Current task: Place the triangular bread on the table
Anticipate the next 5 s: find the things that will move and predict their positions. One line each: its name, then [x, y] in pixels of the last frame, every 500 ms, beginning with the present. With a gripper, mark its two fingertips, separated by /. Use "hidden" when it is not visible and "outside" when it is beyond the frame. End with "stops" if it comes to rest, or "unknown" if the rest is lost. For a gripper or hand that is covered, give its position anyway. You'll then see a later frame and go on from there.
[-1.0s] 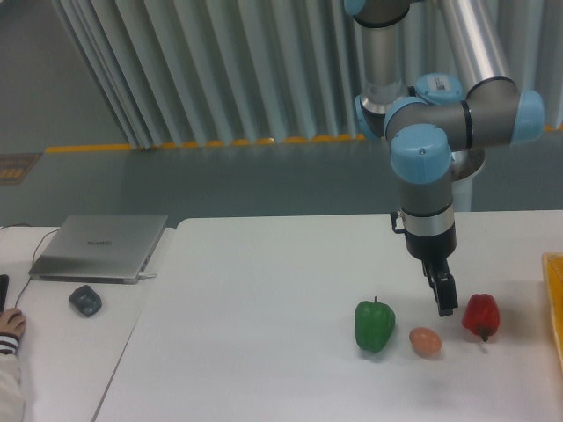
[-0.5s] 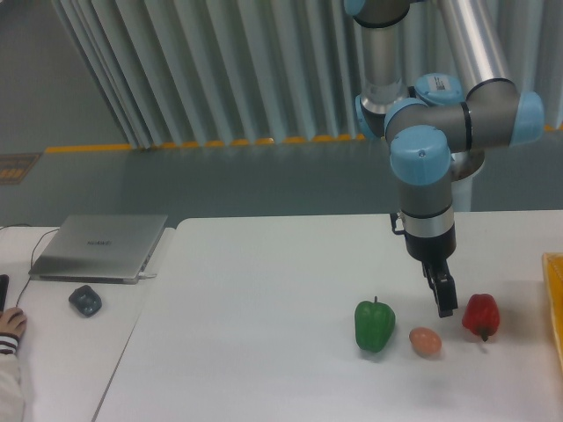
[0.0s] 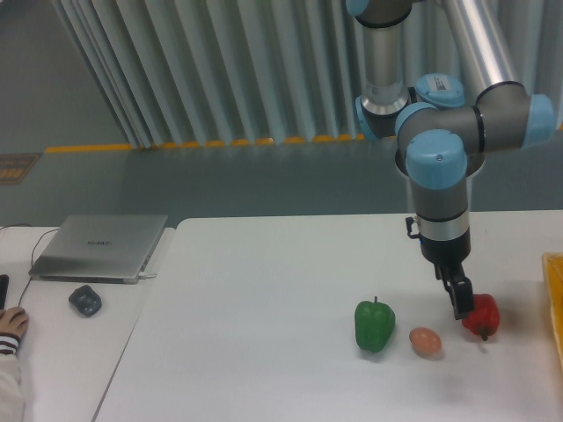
gripper: [462, 315]/[444, 279] [490, 321]/[466, 286] [543, 314]/[509, 281] outside outside outside outside outside outside outside outside

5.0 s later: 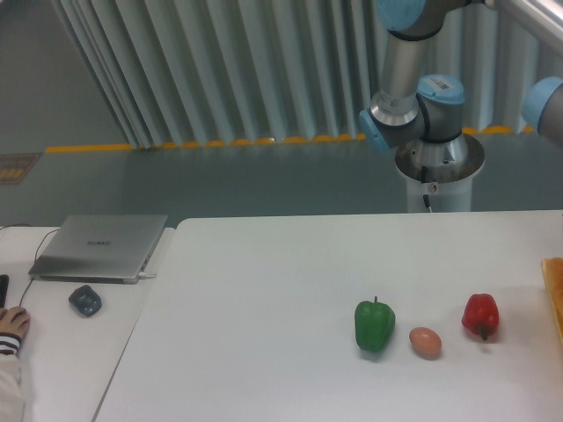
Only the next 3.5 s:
triangular bread: [560, 281] [534, 311] [496, 338] [485, 364] [488, 378] [482, 387] stops
gripper: outside [531, 293]/[530, 292] [497, 319]/[495, 318] [481, 350]/[479, 348] [487, 363]/[483, 362] [488, 372]/[462, 365] [504, 369]/[457, 347] [492, 354]/[462, 321]

